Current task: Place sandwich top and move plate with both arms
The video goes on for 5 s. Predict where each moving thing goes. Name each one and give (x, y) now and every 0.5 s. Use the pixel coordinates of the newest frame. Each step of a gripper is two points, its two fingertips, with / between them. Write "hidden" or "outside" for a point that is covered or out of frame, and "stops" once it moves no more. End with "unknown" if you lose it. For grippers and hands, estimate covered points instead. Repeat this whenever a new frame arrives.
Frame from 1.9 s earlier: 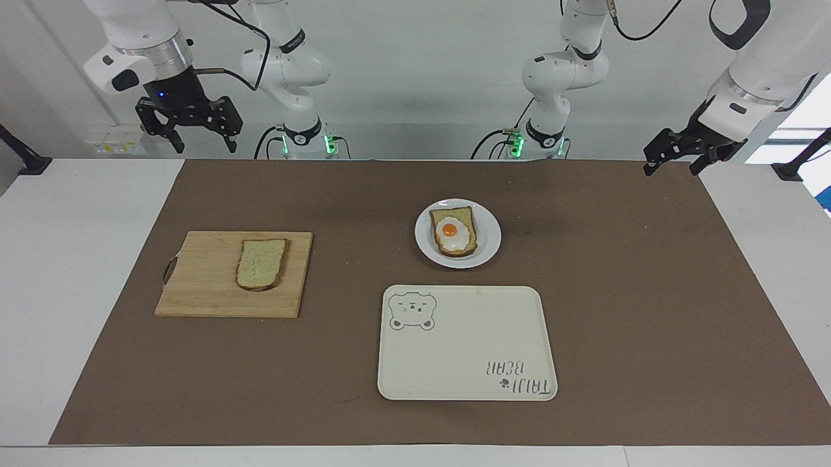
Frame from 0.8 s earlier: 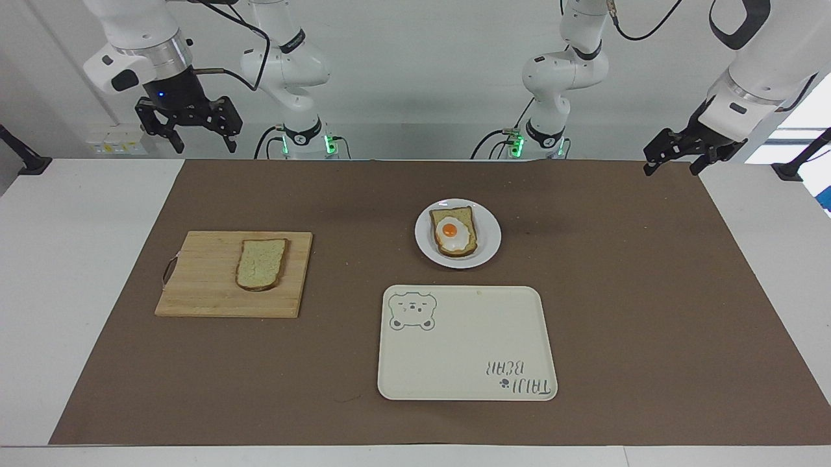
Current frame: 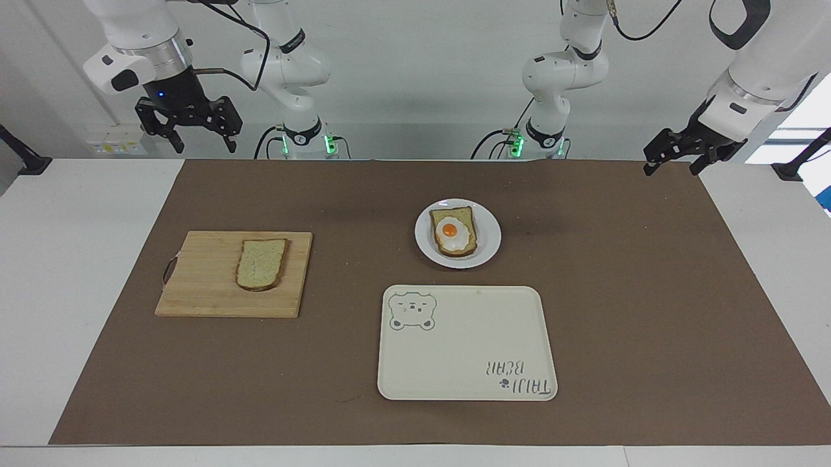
left gripper: (179, 152)/(234, 152) (178, 152)/(231, 152) (178, 152)/(231, 152) (176, 152)/(229, 152) (176, 152)/(229, 152) (178, 153)/(230, 154) (180, 161)/(232, 161) (181, 185)/(230, 184) (185, 217)/(231, 214) (198, 249)/(239, 244) (206, 261)/(246, 254)

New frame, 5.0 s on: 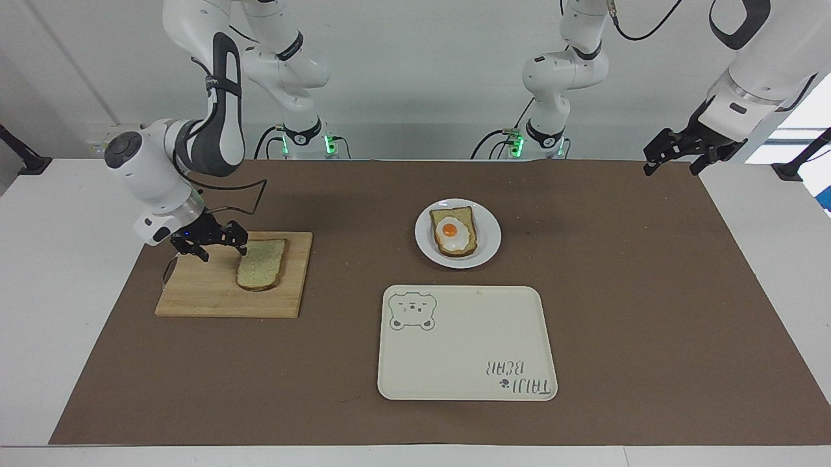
plain bread slice: (261, 263) (261, 263) (261, 263) (261, 263) (261, 263) (259, 262) (253, 252) (254, 236) (290, 229) (342, 228) (385, 227)
left gripper: (205, 261)/(245, 254) (214, 262)/(252, 256) (222, 262)/(255, 257) (231, 262)/(250, 258) (239, 262)/(244, 258) (237, 259)/(242, 256) (231, 245)/(236, 242) (232, 228)/(237, 223) (268, 221)/(273, 216) (322, 219)/(327, 215) (366, 217)/(371, 213)

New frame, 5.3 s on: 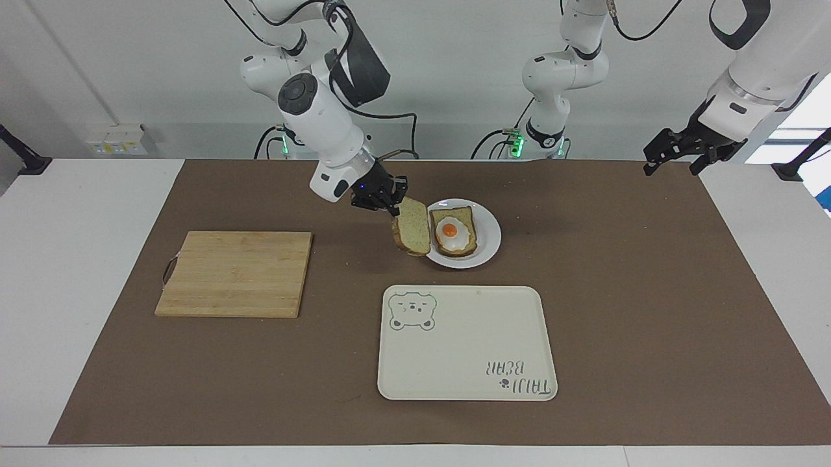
plain bread slice: (412, 226) (455, 219) (471, 219) (466, 223) (462, 229) stops
left gripper: (393, 215)/(399, 211) (438, 209)/(443, 205) (454, 209)/(460, 205) (447, 216)/(453, 212) (442, 226)/(449, 222) (418, 236)/(443, 230) (369, 239)/(407, 234) (316, 232)/(357, 230) (267, 218)/(310, 217) (222, 201)/(268, 200) (206, 183)/(255, 183)
right gripper: (647, 175)/(693, 174) (647, 175)/(693, 174) (647, 175)/(693, 174) (647, 175)/(693, 174) (647, 175)/(693, 174) (647, 175)/(693, 174) (647, 175)/(693, 174) (639, 174)/(686, 175) (615, 172)/(657, 177) (584, 175)/(619, 185) (558, 199)/(585, 210)

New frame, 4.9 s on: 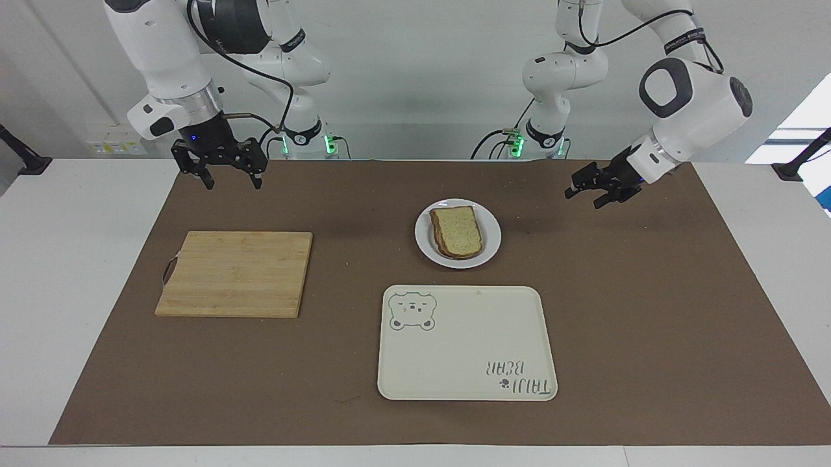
plain bread slice: (458, 231) (458, 231) (458, 231) (458, 231) (459, 228) (465, 245) (474, 276) (478, 314) (476, 336) stops
white round plate: (458, 233) (458, 233) (458, 233) (458, 233) (461, 233) (469, 251) (479, 282) (484, 319) (482, 338) stops
bread slice with fried egg: (453, 231) (453, 231) (453, 231) (453, 231) (455, 230) (462, 248) (471, 278) (475, 315) (473, 337) stops
left gripper: (210, 188)/(258, 188) (189, 163)/(241, 164) (177, 143)/(231, 144) stops
right gripper: (566, 196)/(595, 206) (522, 213)/(544, 224) (493, 216)/(510, 226) (480, 222)/(492, 227) (483, 226)/(487, 230) (491, 242)/(495, 246) (502, 268)/(505, 273) (507, 301)/(510, 306) (506, 318)/(511, 323) (539, 317)/(546, 322) (595, 296)/(629, 298)

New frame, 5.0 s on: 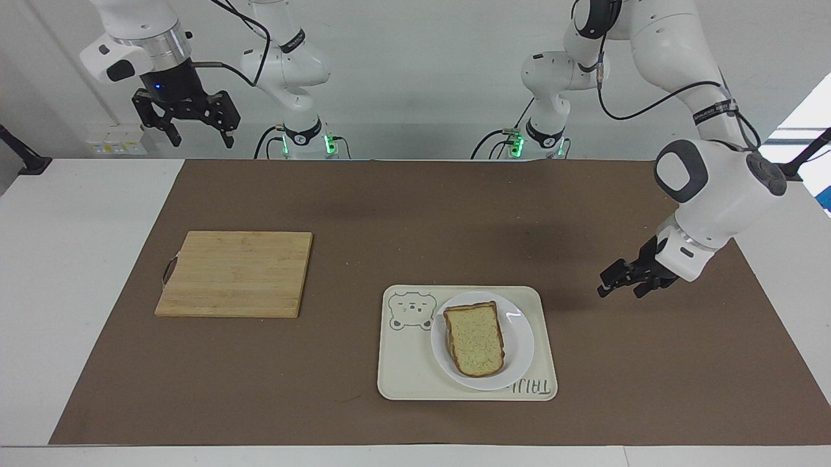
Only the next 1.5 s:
right gripper: (600, 294)/(636, 296) (636, 232)/(681, 230) (645, 188)/(692, 185) (645, 180)/(692, 178)

